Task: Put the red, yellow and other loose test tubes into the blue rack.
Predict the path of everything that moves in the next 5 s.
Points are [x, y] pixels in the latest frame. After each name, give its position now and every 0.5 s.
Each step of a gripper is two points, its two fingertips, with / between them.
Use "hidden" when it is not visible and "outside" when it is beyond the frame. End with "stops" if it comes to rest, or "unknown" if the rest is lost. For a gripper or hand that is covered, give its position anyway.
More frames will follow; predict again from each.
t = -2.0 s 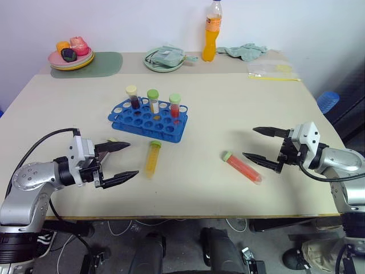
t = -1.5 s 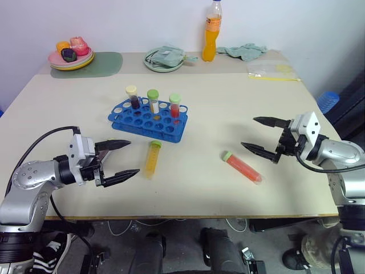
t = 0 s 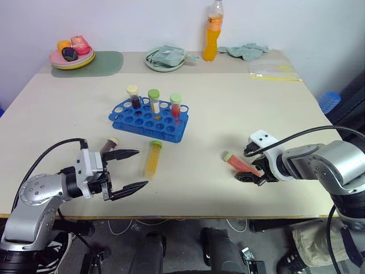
red test tube with green cap: [242, 168] [246, 164] [189, 110] [158, 113] [159, 115] [163, 118] [167, 122] [167, 123] [167, 122] stops
left gripper: [140, 151]/[149, 182] [140, 156]/[149, 186] [131, 148]/[142, 177] [116, 141]/[131, 166] [110, 137]/[127, 160] [111, 135]/[128, 158] [112, 133]/[129, 156] [114, 146]/[131, 169] [108, 142]/[128, 154] [143, 154]/[147, 156] [149, 158]/[154, 161]
right gripper: [251, 163]/[234, 176] [250, 163]/[242, 168] [195, 111]/[182, 120] [164, 114]/[151, 119] [165, 113]/[152, 119] [169, 111]/[153, 119] [173, 110]/[153, 119] [180, 113]/[162, 132] [206, 124]/[203, 156] [199, 138]/[200, 173] [198, 142]/[198, 176]

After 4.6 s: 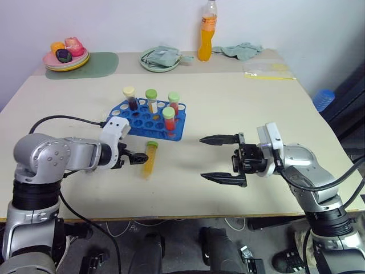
yellow test tube with green cap: [149, 160] [149, 160] [149, 158] [145, 147] [136, 122] [134, 104] [148, 107] [153, 110] [151, 115] [150, 120] [151, 121]
left gripper: [144, 155]/[149, 158] [150, 159]/[155, 161] [153, 159]/[158, 162] [144, 147]/[151, 151] [132, 121]/[142, 125] [129, 102]/[141, 106] [142, 106]/[154, 108] [145, 108]/[159, 111] [142, 110]/[160, 115] [138, 111]/[160, 119] [105, 128]/[128, 140]
right gripper: [199, 140]/[200, 175] [197, 142]/[197, 176] [197, 143]/[195, 177] [200, 141]/[198, 174] [201, 134]/[198, 165] [204, 126]/[198, 156] [206, 122]/[199, 151] [207, 120]/[199, 148] [208, 117]/[200, 146] [209, 114]/[200, 143] [209, 120]/[201, 150]

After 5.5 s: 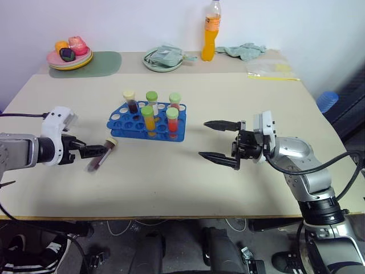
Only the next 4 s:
dark test tube with cream cap: [102, 155] [99, 156] [99, 155] [79, 111] [107, 87] [119, 108] [128, 107] [127, 117] [128, 120]
left gripper: [94, 148]/[108, 150] [95, 154]/[106, 158] [94, 156]/[100, 161] [76, 116]/[87, 119] [103, 90]/[116, 93] [115, 112]/[127, 115] [124, 112]/[135, 115] [119, 118]/[138, 123] [117, 132]/[135, 149]
right gripper: [203, 124]/[198, 152] [201, 122]/[195, 151] [201, 120]/[194, 148] [205, 120]/[198, 148] [205, 116]/[198, 144] [209, 111]/[200, 139] [210, 114]/[201, 142] [211, 116]/[203, 144] [222, 125]/[213, 150]

